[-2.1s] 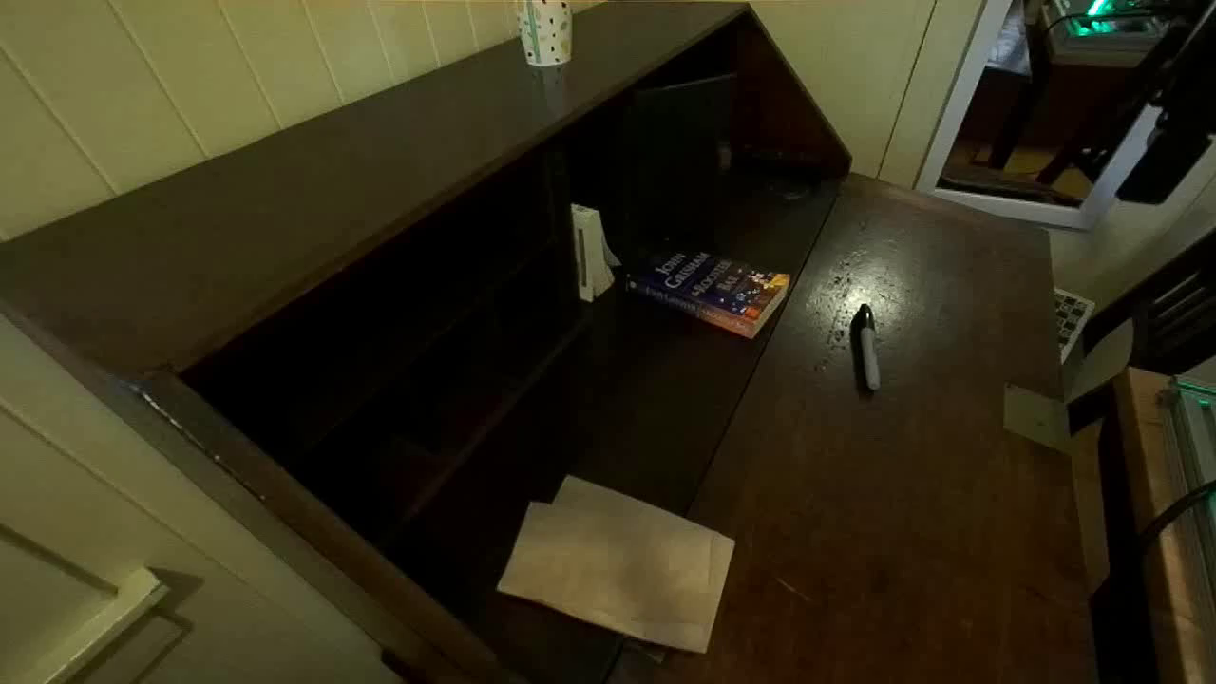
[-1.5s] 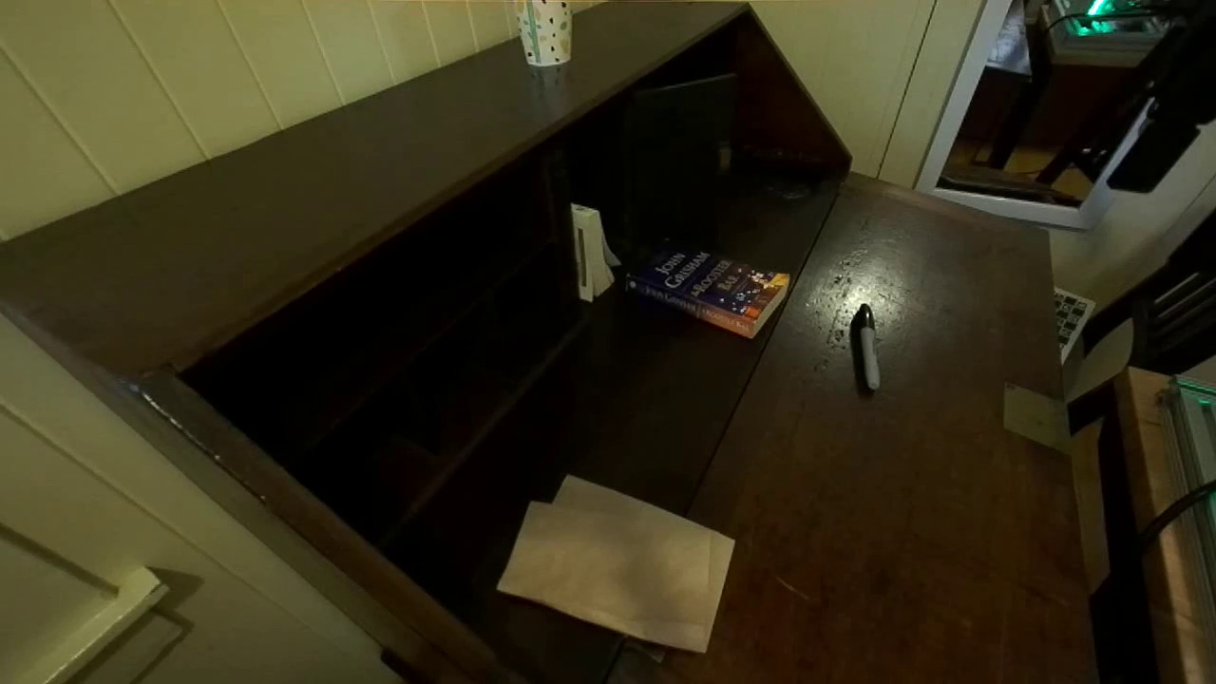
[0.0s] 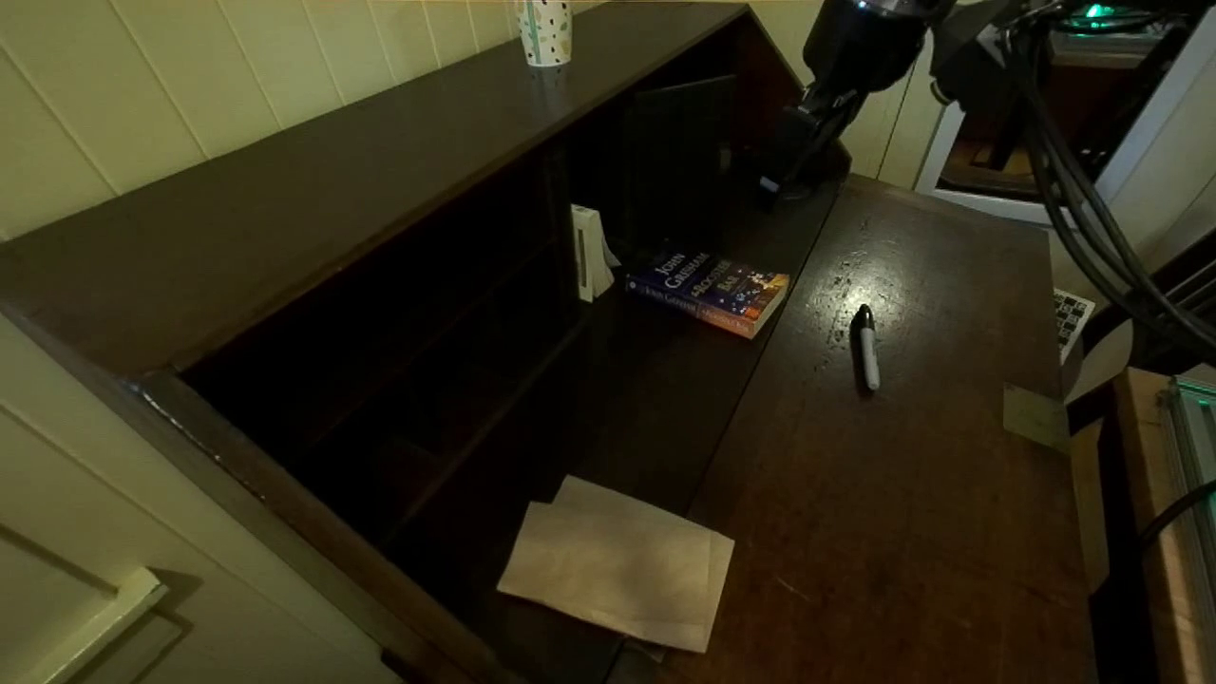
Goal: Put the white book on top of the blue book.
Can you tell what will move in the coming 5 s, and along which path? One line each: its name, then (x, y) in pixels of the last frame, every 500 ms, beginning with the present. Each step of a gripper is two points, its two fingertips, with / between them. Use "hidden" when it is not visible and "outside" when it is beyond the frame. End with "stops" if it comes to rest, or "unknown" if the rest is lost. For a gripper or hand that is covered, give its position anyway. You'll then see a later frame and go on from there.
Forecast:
gripper: (805, 165)/(764, 203) (792, 162)/(747, 197) (735, 180)/(690, 210) (706, 179)/(662, 203) (666, 182)/(621, 207) (632, 201)/(588, 228) (622, 211)/(578, 237) (606, 222)/(574, 242) (602, 227)/(577, 242) (598, 229)/(585, 237) (597, 229)/(586, 235)

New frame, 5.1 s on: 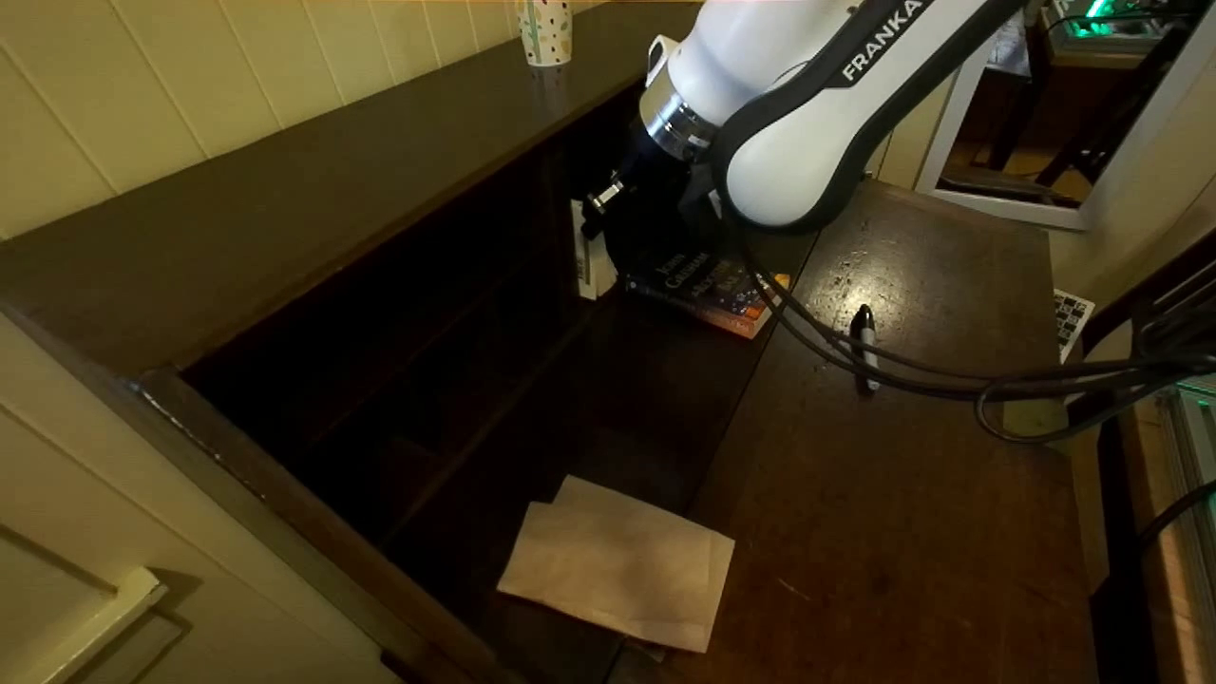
white book: (560, 239) (580, 230) (599, 221) (628, 213) (654, 217) (672, 233) (682, 238) (686, 244) (686, 255) (691, 256) (695, 258)
gripper: (598, 227)/(588, 234) (618, 206)/(608, 213) (641, 196)/(632, 204) (671, 173)/(666, 186) (708, 174)/(707, 191) (728, 197)/(731, 214) (746, 207)/(747, 225) (747, 230)/(746, 248) (747, 247)/(746, 265) (755, 251)/(753, 269) (765, 261)/(763, 279)

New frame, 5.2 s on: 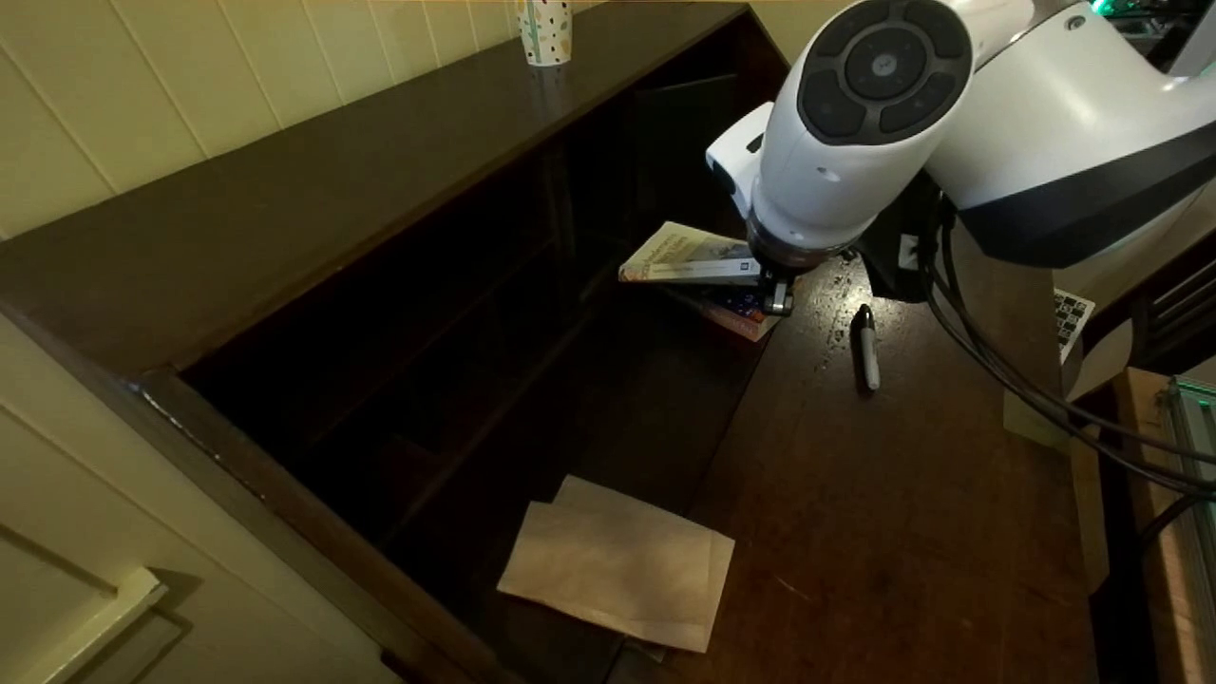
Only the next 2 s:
gripper: (768, 264)/(766, 282) (774, 270)/(772, 290) (796, 273)/(786, 331) (795, 258)/(771, 327) (782, 256)/(750, 316)

